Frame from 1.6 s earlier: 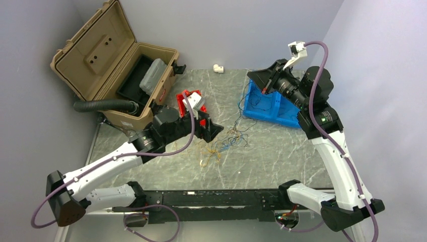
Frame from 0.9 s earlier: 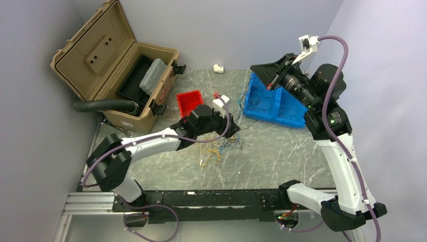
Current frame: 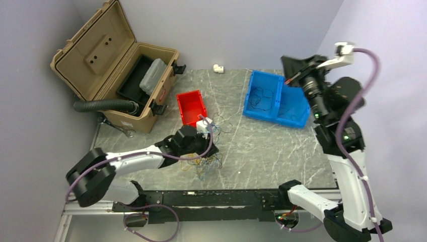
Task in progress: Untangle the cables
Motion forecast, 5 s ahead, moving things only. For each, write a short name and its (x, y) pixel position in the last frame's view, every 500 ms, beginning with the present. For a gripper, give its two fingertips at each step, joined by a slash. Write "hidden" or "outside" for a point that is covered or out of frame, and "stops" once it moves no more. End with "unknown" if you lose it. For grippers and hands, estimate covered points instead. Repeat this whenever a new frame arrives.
blue cable: (208, 156) (206, 156) (205, 155) (203, 155) (202, 156) (202, 156) (202, 157) (202, 158) (206, 157) (220, 154) (229, 153)
black cable: (217, 142) (214, 144) (211, 147) (209, 148) (209, 148) (209, 148) (209, 148) (215, 132) (228, 111) (243, 118) (248, 124)
black cable: (211, 160) (207, 163) (202, 166) (201, 166) (201, 166) (201, 166) (202, 168) (203, 168) (207, 165) (224, 157) (234, 154)
robot's left gripper: (216, 148)/(218, 150) (206, 156)/(208, 159) (205, 155)/(208, 158) (205, 155)/(207, 157) (204, 155)/(206, 157) (205, 155)/(208, 158) (208, 157)/(210, 161) (208, 157)/(210, 161) (208, 156)/(210, 160) (196, 152)/(201, 155) (192, 140)/(203, 147)
robot's right gripper: (282, 57)/(283, 57) (242, 116)/(257, 119) (235, 123)/(247, 129) (227, 132)/(237, 142) (216, 142)/(226, 151) (216, 138)/(230, 131) (213, 138)/(226, 129) (225, 123)/(225, 123) (253, 88)/(254, 88) (286, 88)/(287, 89) (279, 86)/(280, 86)

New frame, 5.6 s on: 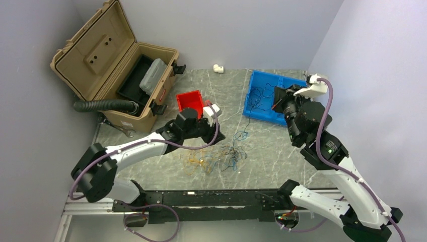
blue cable: (229, 153) (229, 153) (229, 153) (229, 153) (229, 153) (225, 149) (213, 137) (185, 129) (173, 132) (179, 136) (189, 135)
long yellow cable: (198, 161) (198, 161) (198, 161) (198, 161) (198, 161) (198, 160) (196, 158) (192, 155) (186, 152) (184, 152) (189, 161)
short yellow cable: (192, 160) (192, 160) (192, 160) (192, 160) (192, 160) (190, 159) (185, 157) (179, 154) (171, 153) (168, 154) (172, 156)
black cable: (248, 124) (248, 124) (248, 124) (248, 124) (248, 124) (248, 124) (247, 123) (247, 128) (229, 135) (207, 134) (199, 135)
black cable: (234, 154) (234, 154) (234, 154) (234, 154) (234, 154) (228, 150) (210, 139) (185, 133) (175, 136) (179, 139) (186, 141)
robot's left gripper: (220, 130)/(225, 137) (234, 131)/(237, 136) (237, 132)/(240, 135) (235, 132)/(237, 135) (235, 130)/(238, 133) (240, 137)/(240, 138) (209, 120)/(209, 120) (175, 121)/(175, 121) (161, 121)/(161, 121) (180, 122)/(180, 122) (193, 124)/(193, 124)
robot's right gripper: (276, 87)/(277, 87) (277, 88)/(277, 88) (277, 88)/(278, 89) (277, 89)/(278, 89) (277, 89)/(277, 89) (276, 89)/(277, 89) (282, 105)/(282, 106) (300, 134)/(300, 134) (289, 128)/(292, 132) (232, 130)/(243, 126) (201, 148)/(209, 136)

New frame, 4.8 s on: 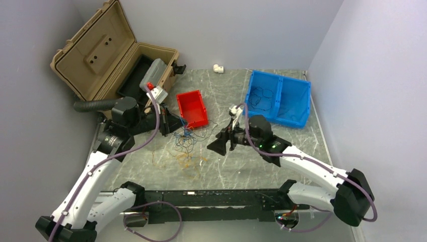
blue cable: (186, 136) (196, 134) (203, 126) (211, 120) (227, 119) (230, 121) (229, 125) (225, 129) (217, 135) (216, 146) (216, 143)
long yellow cable: (186, 160) (194, 162) (214, 147) (230, 135) (231, 140) (231, 141) (231, 144) stops
short yellow cable: (171, 157) (175, 155) (197, 145) (215, 136) (219, 137) (220, 138) (220, 139) (218, 139) stops
black cable: (201, 134) (196, 139) (225, 129) (247, 119) (235, 110) (233, 108) (230, 114) (225, 119) (220, 120) (223, 122) (223, 122)
black cable: (184, 140) (190, 142) (204, 126) (215, 113) (218, 113) (221, 115) (222, 121) (220, 125) (214, 127) (218, 133) (218, 133)
robot's left gripper: (187, 122)/(187, 122) (200, 125)/(200, 125) (188, 110)/(188, 110) (170, 112)/(170, 112) (190, 118)/(199, 122) (208, 108)/(217, 119) (220, 104)/(228, 115) (222, 111)/(222, 111) (207, 114)/(207, 114) (221, 128)/(221, 128) (220, 129)/(220, 129)
robot's right gripper: (207, 146)/(215, 136) (193, 145)/(201, 132) (216, 132)/(216, 132) (260, 128)/(260, 128) (246, 116)/(246, 116) (245, 112)/(245, 112) (236, 118)/(236, 118) (235, 125)/(235, 125) (248, 129)/(259, 129) (217, 140)/(225, 132) (232, 127)/(233, 127)

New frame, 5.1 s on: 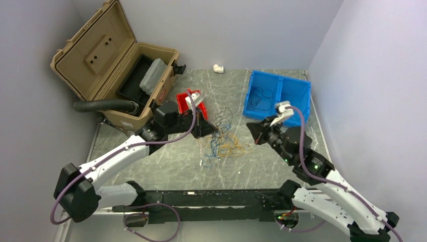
blue cable: (216, 142) (216, 144) (222, 142) (228, 136) (224, 135) (216, 135) (214, 137) (213, 137) (210, 139) (205, 143) (205, 144)
short yellow cable: (216, 140) (216, 140) (224, 137) (240, 130) (257, 128) (258, 134) (244, 142) (243, 145) (249, 147) (258, 148) (260, 149)
black cable: (223, 122) (223, 122) (226, 123) (231, 124) (234, 126) (231, 129) (229, 131) (229, 132) (230, 133) stops
black cable: (218, 132) (218, 132) (220, 132) (220, 130) (210, 130) (201, 132) (205, 131) (204, 131) (201, 133) stops
robot's left gripper: (217, 130)/(217, 130) (219, 130)/(219, 130) (223, 129)/(223, 129) (213, 127)/(213, 127) (191, 127)/(191, 127) (171, 128)/(171, 128) (190, 131)/(190, 131) (190, 132)/(190, 132) (178, 129)/(178, 129) stops
robot's right gripper: (247, 123)/(248, 123) (218, 141)/(231, 129) (232, 131)/(232, 131) (271, 124)/(271, 124) (286, 123)/(286, 124) (294, 126)/(295, 126) (241, 128)/(261, 124) (224, 140)/(241, 135) (255, 130)/(273, 137) (261, 137)/(279, 144) (261, 143)/(275, 148)

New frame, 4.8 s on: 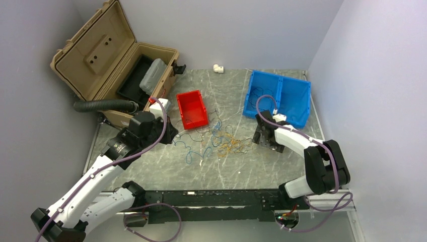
short yellow cable: (259, 148) (261, 150) (258, 115) (242, 92) (210, 87) (191, 92) (190, 104) (190, 107) stops
black cable: (198, 134) (198, 134) (203, 138) (204, 142) (202, 144) (199, 144) (199, 144) (199, 144) stops
robot's left gripper: (177, 131)/(177, 131) (180, 132)/(180, 132) (189, 138)/(189, 138) (200, 153)/(200, 153) (193, 159)/(193, 159) (188, 161)/(188, 161) (188, 161)/(188, 161) (188, 161)/(188, 161) (188, 159)/(188, 159) (184, 152)/(184, 152) (184, 151)/(184, 151)
robot's right gripper: (260, 143)/(277, 150) (272, 139)/(272, 140) (270, 104)/(270, 104) (244, 83)/(245, 83) (203, 76)/(204, 76) (189, 88)/(189, 88) (186, 100)/(186, 100) (189, 112)/(191, 112) (185, 100)/(199, 97) (212, 119)/(229, 115) (228, 134)/(247, 132)

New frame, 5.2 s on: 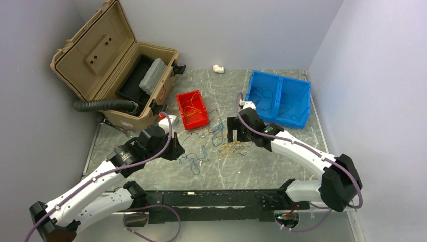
blue cable: (204, 148) (204, 148) (204, 148) (207, 146) (212, 142) (198, 154) (199, 159) (199, 162) stops
long yellow cable: (228, 144) (228, 144) (228, 145) (241, 140) (269, 128) (259, 150) (258, 152) (256, 148) (254, 142) (252, 135) (252, 132)
black cable: (232, 135) (232, 135) (232, 135) (236, 133) (246, 129) (244, 126) (244, 126) (245, 126) stops
black cable: (196, 142) (196, 142) (196, 142) (194, 140) (189, 137) (180, 149) (189, 149) (200, 154) stops
robot's left gripper: (184, 150)/(184, 150) (183, 148)/(183, 148) (183, 148)/(183, 148) (184, 147)/(184, 147) (157, 139)/(157, 139) (132, 136)/(132, 136) (173, 137)/(179, 138) (198, 132)/(212, 142) (232, 128)/(243, 140) (248, 127)/(256, 136) (254, 121)/(254, 121)
robot's right gripper: (228, 136)/(246, 134) (229, 140)/(244, 139) (229, 145)/(233, 145) (236, 125)/(237, 125) (288, 105)/(288, 105) (308, 110)/(309, 110) (274, 108)/(274, 108) (272, 97)/(273, 97) (274, 74)/(275, 74) (274, 70)/(274, 70) (274, 69)/(275, 69)

